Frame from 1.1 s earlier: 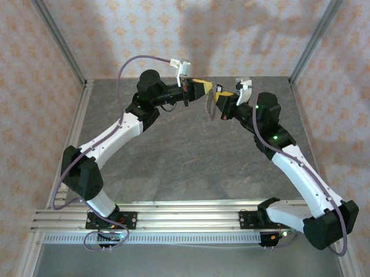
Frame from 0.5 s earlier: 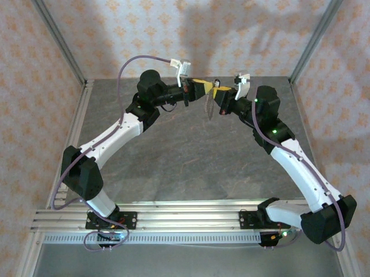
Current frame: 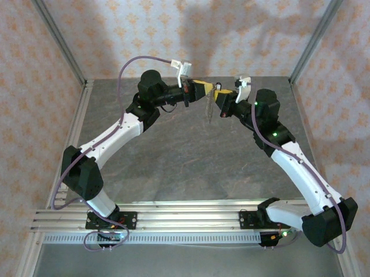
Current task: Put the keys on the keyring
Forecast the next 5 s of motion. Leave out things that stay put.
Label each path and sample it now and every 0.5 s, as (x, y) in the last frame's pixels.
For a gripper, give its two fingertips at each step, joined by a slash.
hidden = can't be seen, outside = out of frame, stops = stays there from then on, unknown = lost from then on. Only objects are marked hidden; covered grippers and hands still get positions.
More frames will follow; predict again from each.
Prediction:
metal keyring plate with rings: (209, 106) (210, 105) (210, 105) (212, 102) (207, 101) (193, 107) (187, 121) (188, 129) (193, 135) (198, 138) (198, 138)
key with black tag: (218, 87) (218, 86) (218, 85) (218, 85) (213, 87) (197, 95) (195, 113) (201, 129) (208, 143) (213, 151) (213, 151)
robot's left gripper: (211, 85)/(211, 85) (212, 85)/(212, 85) (212, 85)/(212, 85) (207, 87)/(211, 91) (183, 82)/(191, 85) (168, 84)/(177, 86) (166, 86)/(175, 87) (166, 89)/(175, 89) (167, 90)/(175, 91) (167, 92)/(175, 93) (159, 92)/(173, 93)
robot's right gripper: (216, 92)/(216, 92) (215, 90)/(215, 90) (216, 90)/(216, 90) (218, 89)/(218, 89) (213, 93)/(213, 93) (193, 94)/(194, 94) (196, 124)/(196, 124) (201, 131)/(201, 131) (209, 149)/(209, 149) (215, 153)/(222, 154) (223, 135)/(240, 140)

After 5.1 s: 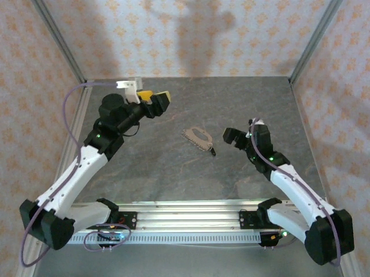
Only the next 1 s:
robot's left gripper: (151, 91)/(167, 92) (104, 121)/(128, 117) (103, 137)/(124, 133)
robot's right gripper: (228, 131)/(246, 137) (259, 123)/(279, 135) (262, 130)/(281, 140)

